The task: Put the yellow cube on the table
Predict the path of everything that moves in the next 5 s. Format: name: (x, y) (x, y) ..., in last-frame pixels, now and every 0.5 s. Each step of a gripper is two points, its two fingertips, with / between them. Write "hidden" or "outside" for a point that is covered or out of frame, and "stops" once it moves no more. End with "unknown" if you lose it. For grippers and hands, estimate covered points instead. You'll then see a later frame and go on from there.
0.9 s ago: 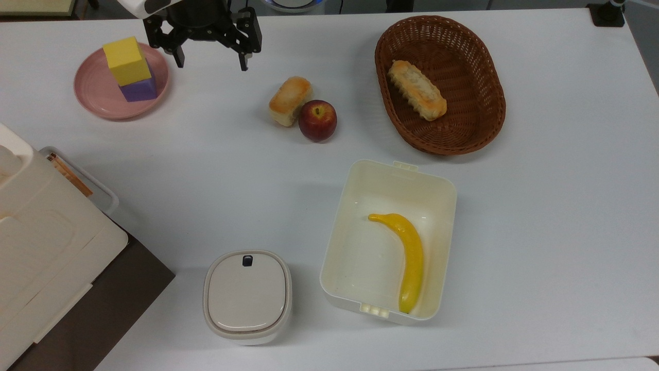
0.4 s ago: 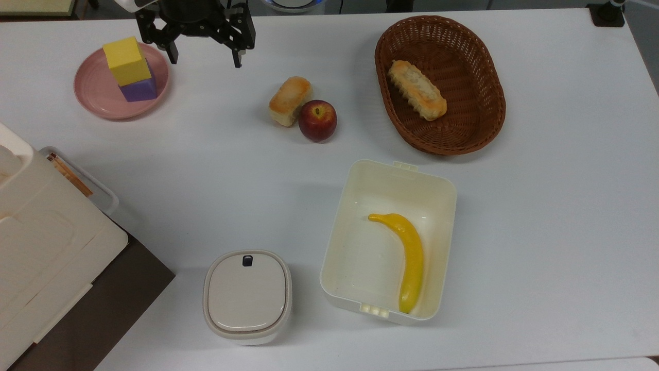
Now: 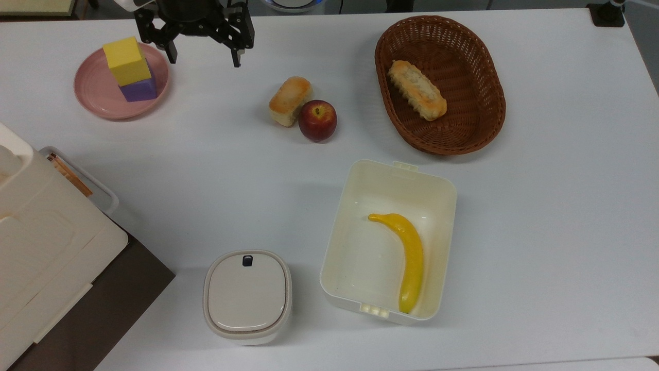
gripper: (176, 59)/(234, 62) (176, 59)/(234, 62) (176, 59)/(234, 62) (176, 59)/(234, 62) (176, 60)/(234, 61) (160, 53)/(219, 53) (131, 34)/(188, 31) (99, 33)/(152, 30) (92, 52)/(138, 43) (93, 58)/(137, 49) (100, 59)/(142, 50)

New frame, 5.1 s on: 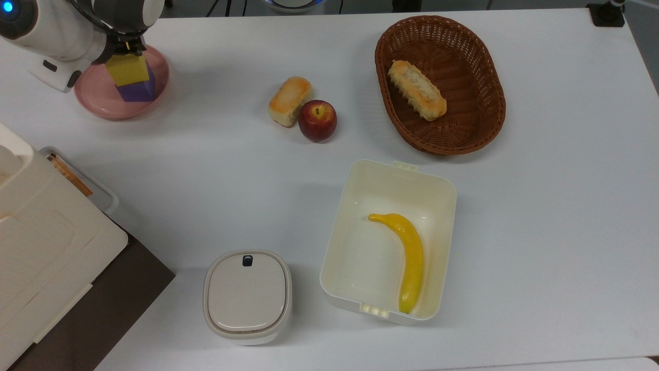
yellow cube: (126, 63) (130, 63) (133, 64) (131, 67) (132, 67) (136, 66) (131, 64) (139, 72) (164, 108) (197, 152) (210, 178)
gripper: (106, 59)/(138, 51) (112, 57)/(133, 52) (114, 60)/(134, 55) (100, 61)/(138, 51) (103, 63)/(147, 51) (115, 67)/(156, 54) (114, 62)/(141, 54) (115, 67)/(142, 59) (151, 104)/(178, 98) (182, 149)/(210, 147) (201, 158)/(248, 153)

